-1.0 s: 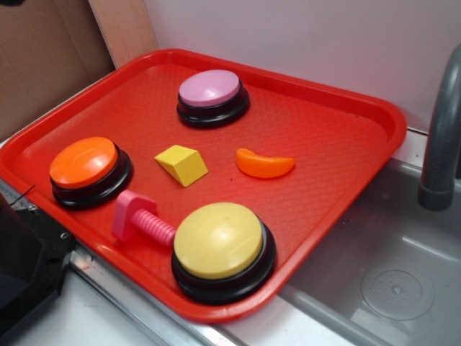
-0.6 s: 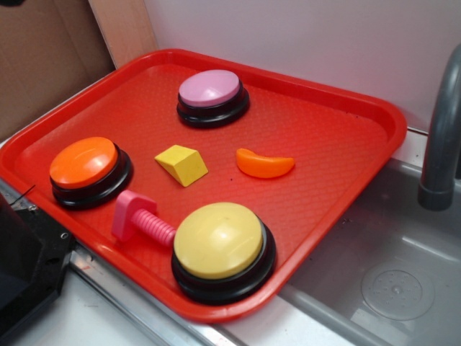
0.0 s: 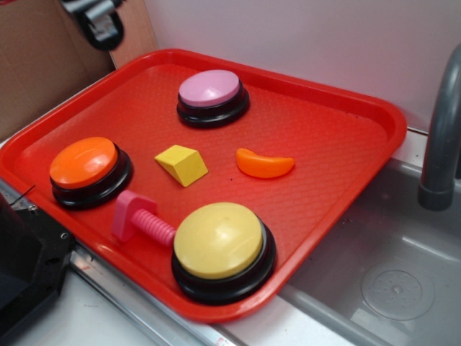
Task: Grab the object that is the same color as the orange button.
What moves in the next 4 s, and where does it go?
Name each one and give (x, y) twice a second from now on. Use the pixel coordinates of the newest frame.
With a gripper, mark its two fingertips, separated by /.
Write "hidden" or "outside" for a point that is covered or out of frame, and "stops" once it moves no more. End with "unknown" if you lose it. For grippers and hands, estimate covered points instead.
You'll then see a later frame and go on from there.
orange toy fruit slice: (265, 164) (265, 164) (265, 164) (265, 164) (265, 164) (263, 161) (262, 160) (233, 155) (218, 104)
robot's right gripper: (99, 36)/(118, 53) (197, 77)/(211, 103) (245, 125)/(251, 157) (267, 154)/(269, 191) (275, 160)/(275, 196) (275, 165)/(276, 187) (272, 165)/(273, 186) (251, 163)/(255, 182) (237, 106)/(246, 120)

